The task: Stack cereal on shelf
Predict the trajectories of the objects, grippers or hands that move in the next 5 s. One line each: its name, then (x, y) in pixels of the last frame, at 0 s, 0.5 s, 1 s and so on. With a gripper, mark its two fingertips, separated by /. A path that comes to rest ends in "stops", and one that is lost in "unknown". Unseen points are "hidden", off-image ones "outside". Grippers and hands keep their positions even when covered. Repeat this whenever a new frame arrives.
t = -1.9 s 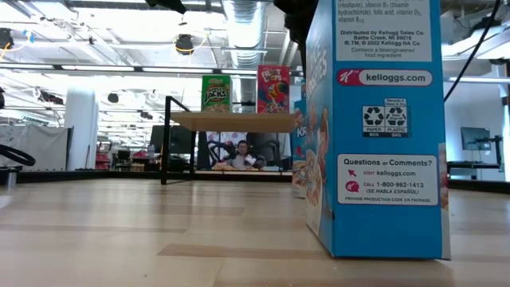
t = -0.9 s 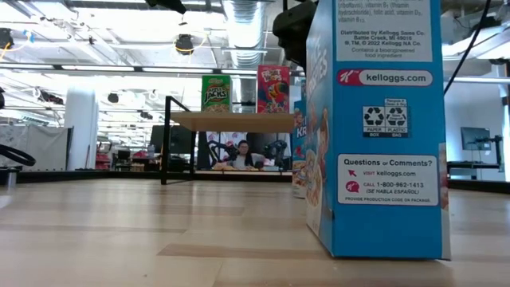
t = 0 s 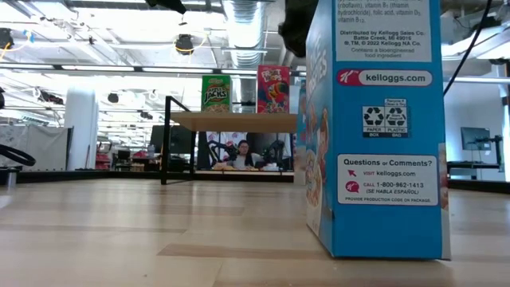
blue Rice Krispies box: (326, 132) (328, 81) hidden (323, 68) (322, 73) hidden hidden hidden hidden hidden hidden
robot's right gripper: (335, 109)/(347, 116) (337, 61)/(337, 68) (337, 52)/(334, 57) (329, 62)/(326, 64) (331, 67)/(327, 69) (330, 77)/(326, 80) (330, 80)/(325, 83) (328, 84)/(324, 88) (330, 80)/(325, 84) (332, 71)/(330, 74) (332, 44)/(337, 51)

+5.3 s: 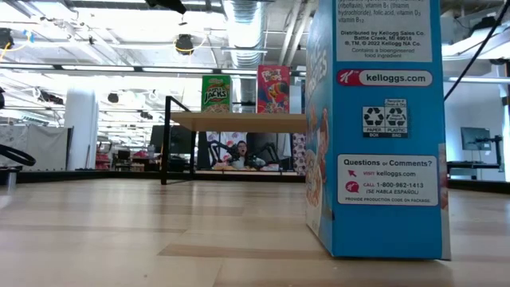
robot's right gripper: (330, 20)/(339, 32) outside outside outside outside outside outside outside outside outside outside

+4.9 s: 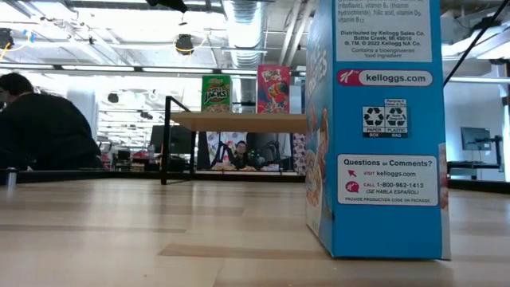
green Apple Jacks box: hidden hidden hidden hidden hidden hidden (498, 73) hidden hidden (269, 61) (259, 57)
robot's left gripper: (187, 10)/outside (188, 10)/outside (188, 10)/outside (188, 10)/outside (188, 10)/outside (187, 11)/outside (182, 13)/outside (180, 22)/(169, 1) (185, 30)/(173, 9) (199, 26)/outside (227, 40)/(217, 8)
robot's right gripper: outside outside outside outside outside outside outside (403, 54)/(417, 59) (334, 47)/(338, 57) (308, 36)/(302, 46) (292, 29)/(288, 40)

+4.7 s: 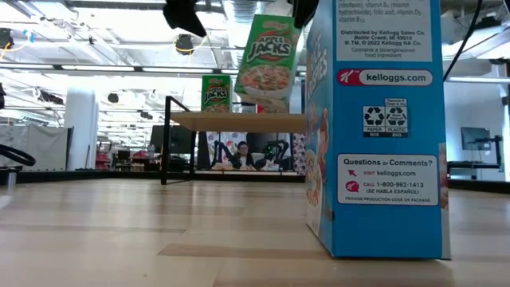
green Apple Jacks box: (269, 61) (253, 53) (240, 46) (238, 46) (240, 48) (237, 48) (219, 36) (210, 33) (211, 56) (212, 78) (213, 90)
robot's left gripper: (207, 34)/(199, 1) (239, 42)/(229, 10) (245, 40)/(237, 9) (244, 35)/(237, 13) (244, 34)/(237, 14) (243, 32)/(238, 17) (225, 20)/(219, 5) (204, 13)/(199, 2) (205, 46)/(204, 40) (206, 74)/(206, 69) (205, 81)/(205, 76)
robot's right gripper: (299, 33)/(294, 43) (290, 29)/(285, 39) (272, 20)/(269, 31) (272, 23)/(270, 34) (273, 23)/(270, 34) (273, 22)/(270, 35) (285, 19)/(281, 32) outside outside outside outside

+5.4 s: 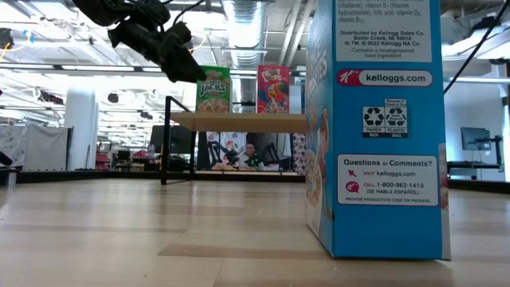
robot's left gripper: (205, 82)/(205, 78) (203, 84)/(204, 80) (202, 86)/(203, 81) (198, 92)/(201, 86) (193, 91)/(195, 85) (187, 88)/(193, 86) (188, 88)/(193, 86) (192, 84)/(197, 82) (190, 85)/(196, 84) (179, 89)/(186, 85) (192, 83)/(198, 78)

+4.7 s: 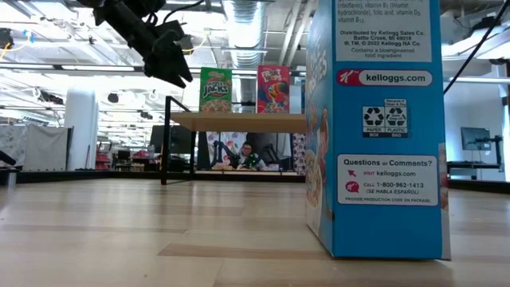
robot's left gripper: (186, 86)/(191, 81) (195, 80)/(202, 74) (193, 88)/(201, 85) (193, 88)/(201, 84) (193, 76)/(199, 68) (208, 54)/(207, 40) (205, 39)/(201, 23) (197, 42)/(191, 28) (195, 41)/(187, 27) (192, 44)/(182, 31) (189, 46)/(179, 33)
robot's right gripper: outside outside outside outside outside outside outside/(369, 6) outside/(391, 2) outside outside outside/(378, 9)

